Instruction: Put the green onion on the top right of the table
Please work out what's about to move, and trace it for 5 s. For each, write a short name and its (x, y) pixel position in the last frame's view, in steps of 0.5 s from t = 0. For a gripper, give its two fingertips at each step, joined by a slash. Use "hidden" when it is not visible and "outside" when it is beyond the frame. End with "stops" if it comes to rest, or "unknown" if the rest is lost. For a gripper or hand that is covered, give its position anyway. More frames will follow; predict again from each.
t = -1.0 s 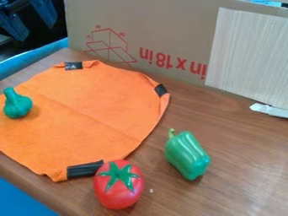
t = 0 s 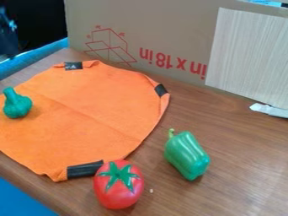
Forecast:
green toy broccoli: (17, 104) (17, 104) (17, 104) (21, 104) (25, 104) (33, 107) (57, 122) (77, 133) (99, 124) (137, 115) (176, 106)
robot gripper: (0, 68)/(13, 56) (0, 86)/(17, 76) (0, 105)/(21, 96) (6, 102)/(24, 95) (12, 98)/(27, 95) (22, 98)/(35, 97) (45, 112)/(59, 113) (66, 122)/(80, 124) (88, 113)/(102, 115) (127, 105)/(141, 106) (166, 97)/(181, 97)

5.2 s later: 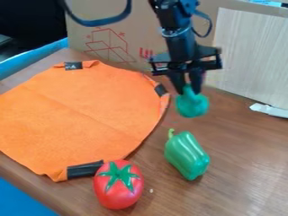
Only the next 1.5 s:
green toy broccoli: (192, 103) (207, 102) (208, 106) (207, 106)
robot gripper: (182, 94)/(197, 94) (196, 94)/(212, 93) (199, 85)/(225, 81) (203, 66)/(242, 55)

